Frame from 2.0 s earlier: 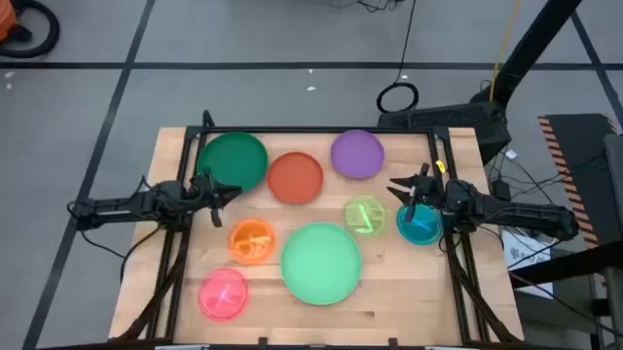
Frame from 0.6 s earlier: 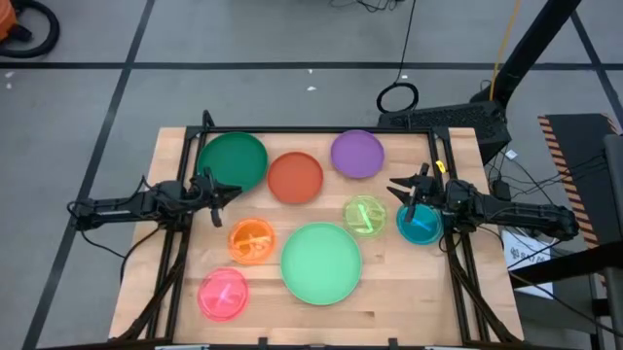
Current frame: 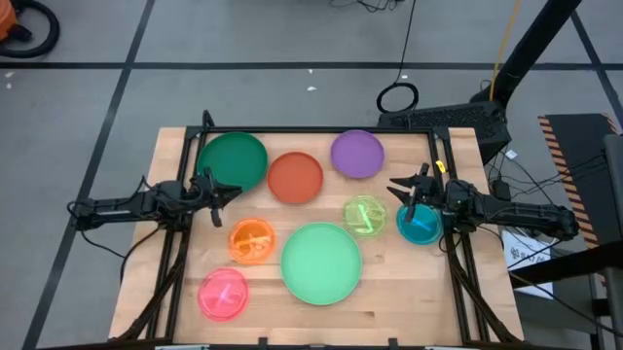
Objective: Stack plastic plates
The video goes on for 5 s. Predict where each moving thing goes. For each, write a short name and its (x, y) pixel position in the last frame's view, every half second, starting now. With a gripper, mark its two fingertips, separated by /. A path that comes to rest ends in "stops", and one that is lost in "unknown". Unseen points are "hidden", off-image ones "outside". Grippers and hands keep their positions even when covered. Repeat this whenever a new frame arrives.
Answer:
robot's left gripper: (242, 189)/(243, 192) (242, 186)/(242, 189) (234, 174)/(234, 176) (236, 172)/(236, 174) (257, 179)/(258, 181) (270, 196)/(271, 199) (293, 222)/(293, 226) (305, 229)/(306, 232) (303, 227)/(306, 239) stops
robot's right gripper: (386, 190)/(388, 184) (386, 189)/(388, 183) (389, 190)/(389, 183) (395, 187)/(394, 181) (398, 180)/(398, 173) (398, 177)/(398, 170) stops

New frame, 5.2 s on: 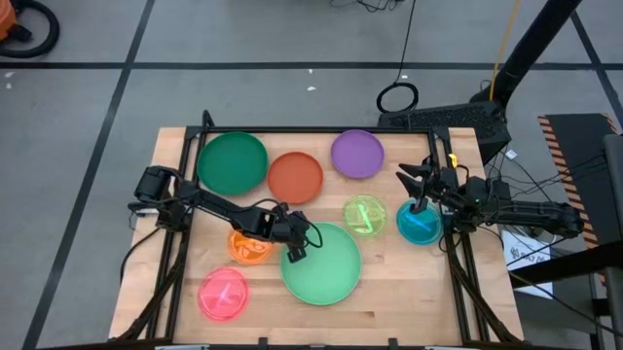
light green plate: (320, 263) (321, 265) (320, 266) (315, 258) (300, 225) (272, 172) (259, 155) (251, 148) (242, 140) (236, 142) (230, 146)
robot's left gripper: (302, 227)/(306, 237) (304, 231)/(304, 232) (305, 231)/(305, 231) (303, 218)/(303, 218) (284, 188)/(284, 188) (246, 140)/(246, 141) (216, 122)/(217, 123) (217, 127)/(217, 128) (208, 123)/(209, 123) (202, 124)/(203, 124) (200, 124)/(202, 125)

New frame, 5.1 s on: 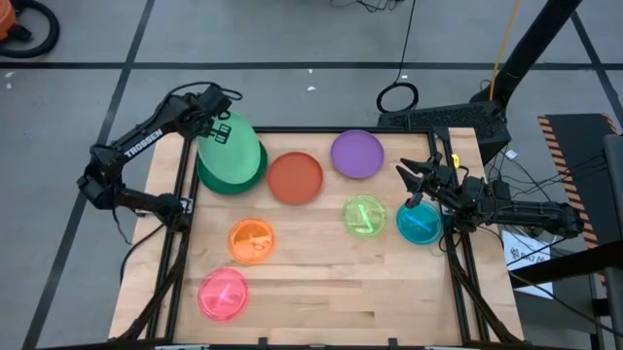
light green plate: (229, 147) (228, 147) (227, 148) (227, 148) (227, 148) (227, 148) (227, 148) (228, 150) (230, 155) (231, 160) (232, 160)
robot's left gripper: (200, 124)/(202, 125) (200, 125)/(202, 125) (200, 124)/(202, 125) (200, 124)/(202, 125) (200, 125)/(202, 125) (200, 124)/(202, 125) (200, 125)/(202, 126) (199, 124)/(204, 126) (199, 125)/(204, 127) (238, 135)/(242, 138) (261, 169)/(263, 174)

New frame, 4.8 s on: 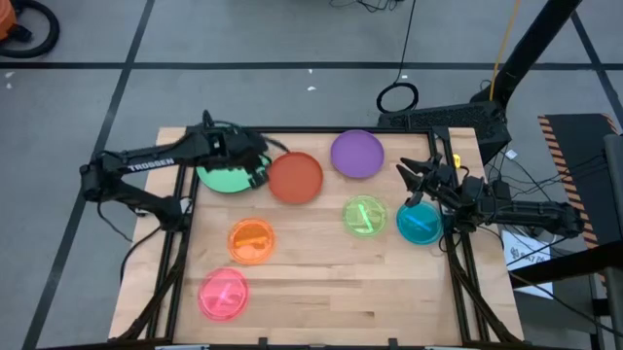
robot's left gripper: (261, 156)/(264, 161) (264, 176)/(265, 181) (285, 192)/(287, 197) (296, 213)/(297, 218) (302, 201)/(303, 207) (301, 195)/(303, 208) (302, 192)/(305, 206) (302, 193)/(304, 207) (301, 195)/(304, 209) (302, 199)/(303, 209) (303, 206)/(303, 209)
robot's right gripper: (396, 166)/(399, 160) (389, 170)/(392, 164) (378, 178)/(380, 173) (377, 175)/(380, 169) stops

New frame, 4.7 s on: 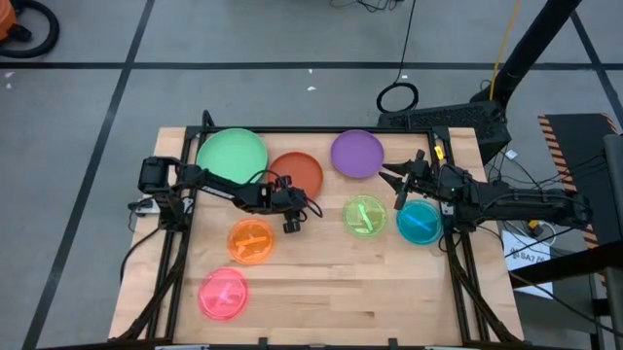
rust red plate: (295, 178) (296, 183) (299, 186) (287, 177) (268, 162) (251, 149) (243, 148) (235, 150) (230, 151) stops
robot's left gripper: (302, 201)/(303, 208) (303, 208)/(303, 209) (305, 213)/(305, 214) (295, 206)/(295, 207) (260, 180)/(260, 181) (262, 169)/(262, 169) (250, 164)/(250, 164) (247, 161)/(247, 162) (248, 163)/(250, 165) (248, 163)/(250, 165) (265, 163)/(268, 168)

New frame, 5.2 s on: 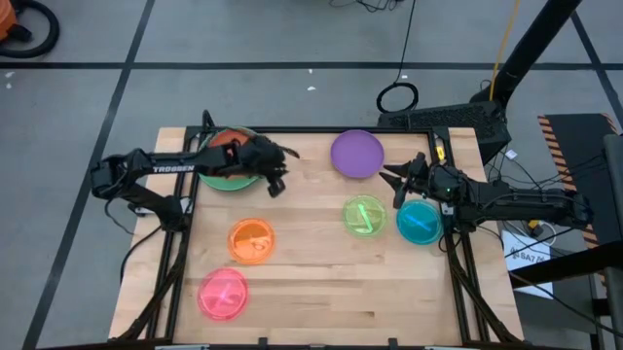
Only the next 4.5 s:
purple plate: (357, 154) (357, 154) (357, 154) (357, 154) (357, 154) (356, 154) (353, 154) (344, 159) (329, 163) (317, 167)
robot's left gripper: (288, 166)/(290, 172) (301, 169)/(302, 176) (291, 171)/(292, 178) (282, 168)/(283, 176) (274, 171)/(275, 178) (275, 170)/(275, 178) (275, 170)/(275, 177) (275, 170)/(275, 177) (275, 169)/(276, 176) (281, 162)/(284, 177)
robot's right gripper: (379, 173)/(383, 167) (375, 170)/(379, 166) (359, 163)/(363, 161) (364, 157)/(370, 156) (380, 151)/(387, 150) (378, 155)/(385, 155) (373, 157)/(377, 156) (365, 152)/(365, 152) (353, 146)/(353, 146) (334, 150)/(334, 150)

